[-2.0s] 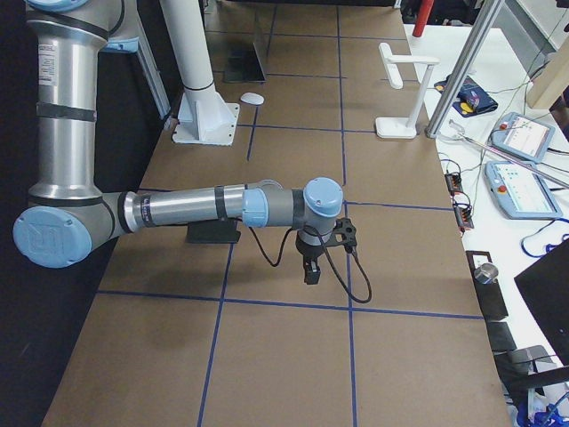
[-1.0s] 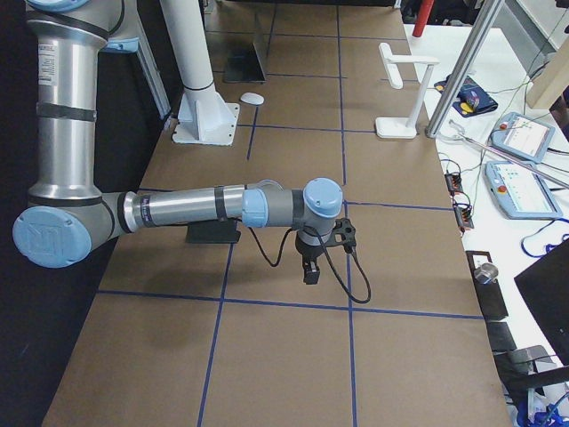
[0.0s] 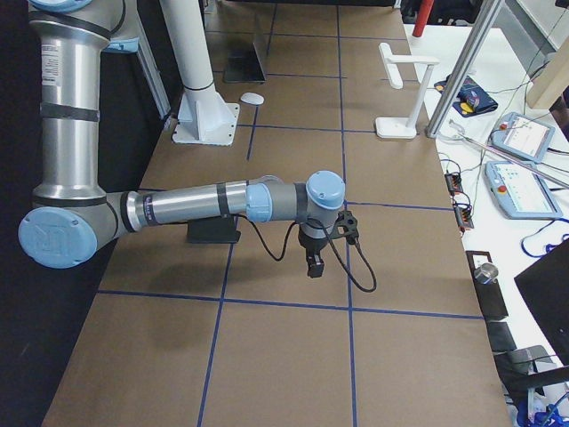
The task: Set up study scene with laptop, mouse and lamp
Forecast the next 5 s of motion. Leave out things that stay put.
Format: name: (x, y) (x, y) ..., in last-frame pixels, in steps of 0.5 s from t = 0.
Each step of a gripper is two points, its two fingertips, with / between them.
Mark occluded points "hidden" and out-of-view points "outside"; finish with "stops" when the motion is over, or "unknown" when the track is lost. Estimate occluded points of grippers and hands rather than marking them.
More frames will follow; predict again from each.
robot's left gripper: outside (305, 4)/(298, 8) (296, 9)/(286, 12) (286, 14)/(272, 18) (276, 16)/(260, 18) (268, 23)/(251, 22) (264, 24)/(248, 23) (264, 22)/(250, 24) stops

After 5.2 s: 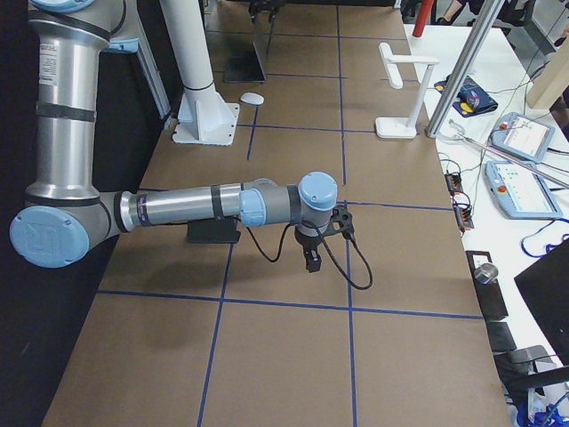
dark open laptop: (247, 59) (247, 59) (247, 59) (254, 60) (264, 63) (275, 66) (288, 71) (303, 83) (319, 98) (329, 106) (336, 110)
robot's left gripper: (265, 22)/(250, 23) (260, 27)/(245, 26) (257, 30)/(246, 30) (257, 31)/(253, 31) (265, 30)/(264, 30) (283, 34)/(282, 34) (304, 37)/(303, 37) (324, 51)/(323, 51) (341, 68)/(340, 68) (349, 75)/(348, 75) (356, 80)/(355, 80)

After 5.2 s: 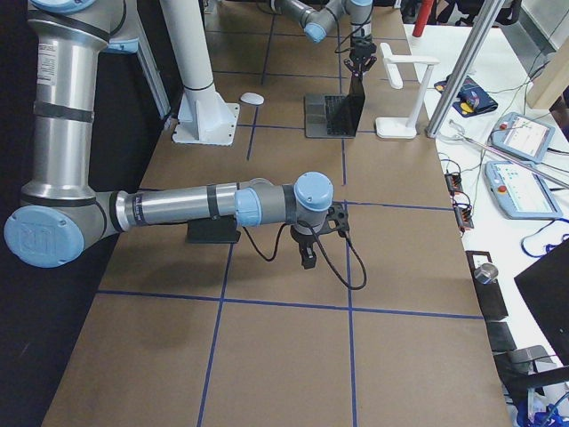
robot's left gripper: (358, 80)/(357, 80) (362, 78)/(355, 79) (361, 63)/(341, 68) (350, 54)/(332, 60) (331, 50)/(315, 55) (318, 43)/(305, 48) (312, 42)/(302, 47) (305, 43)/(297, 47) stops
robot's right gripper: (298, 235)/(306, 263) (298, 234)/(305, 262) (297, 232)/(305, 260) (296, 232)/(302, 260) (301, 218)/(301, 243) (277, 213)/(270, 237) (253, 210)/(243, 232) (242, 221)/(234, 242) (236, 224)/(230, 244) (232, 231)/(227, 244) (231, 233)/(231, 233)

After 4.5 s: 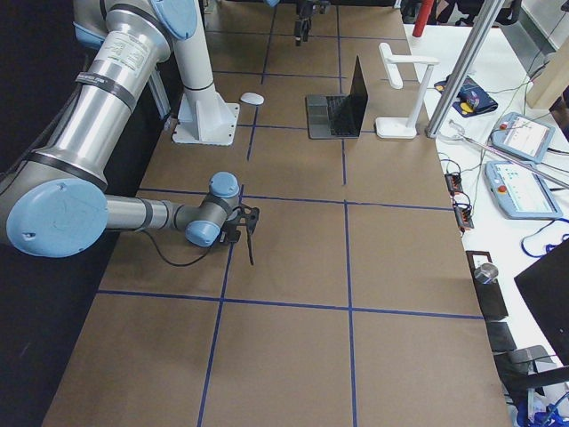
black mouse pad: (212, 230) (217, 222) (244, 206) (281, 184) (314, 170) (335, 164) (338, 166) stops
robot's left gripper: (303, 41)/(296, 46) (302, 42)/(295, 46) (290, 49)/(285, 54) (288, 49)/(283, 54) (288, 50)/(282, 56) (285, 51)/(279, 57) (280, 57)/(273, 62) (271, 66)/(262, 72) (257, 80)/(248, 88) (255, 85)/(245, 94) (256, 90)/(246, 99)
robot's right gripper: (232, 231)/(227, 244) (231, 233)/(231, 233) (256, 206)/(256, 206) (297, 185)/(297, 185) (338, 174)/(338, 174) (352, 167)/(352, 167) (353, 162)/(352, 166) (362, 151)/(356, 171) (361, 160)/(355, 183) (341, 166)/(337, 190) (335, 164)/(332, 189)

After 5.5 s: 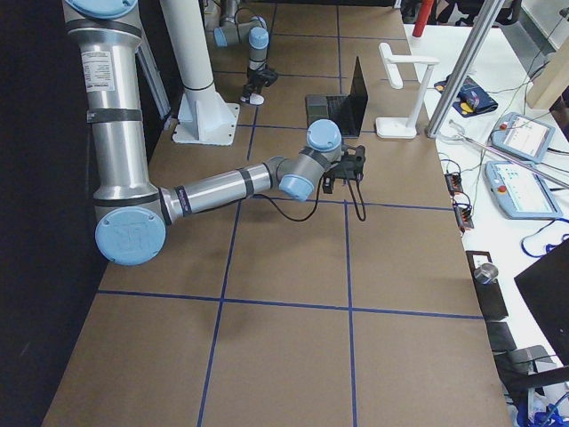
white computer mouse: (252, 99) (252, 99) (252, 99) (255, 98) (260, 96) hidden hidden hidden hidden (336, 154) (337, 156)
robot's left gripper: (257, 93)/(247, 103) (257, 94)/(247, 103) (256, 95)/(247, 104) (256, 96)/(248, 104) (258, 95)/(252, 100) (275, 99)/(268, 105) (297, 115)/(291, 122) (316, 137)/(312, 144) (330, 149)/(327, 158) (337, 153)/(335, 161) (339, 155)/(337, 163)
robot's right gripper: (334, 163)/(331, 188) (334, 162)/(330, 187) (333, 161)/(330, 186) (332, 159)/(329, 184) (332, 158)/(329, 183) (333, 159)/(330, 184) (333, 165)/(329, 190) (333, 173)/(328, 198) (331, 177)/(326, 202) (330, 179)/(324, 204) (328, 181)/(322, 206)

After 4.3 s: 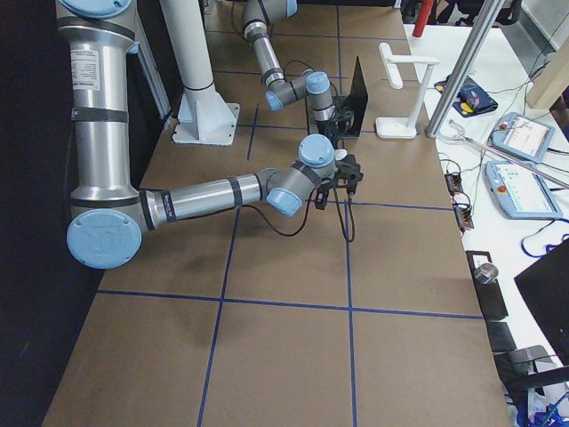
robot's left gripper: (335, 152)/(333, 161) (339, 154)/(337, 163) (339, 155)/(337, 164) (338, 156)/(337, 164) (338, 155)/(335, 165) (339, 152)/(336, 165) (340, 150)/(337, 162) (332, 133)/(330, 144) (323, 114)/(320, 122) (318, 91)/(313, 98) (324, 58)/(317, 64)
robot's right gripper: (330, 178)/(325, 203) (328, 180)/(322, 205) (328, 180)/(322, 205) (328, 180)/(322, 205) (327, 179)/(321, 205) (327, 178)/(321, 203) (324, 176)/(318, 202) (321, 174)/(316, 200) (321, 175)/(315, 201) (321, 179)/(315, 205) (322, 194)/(317, 221)

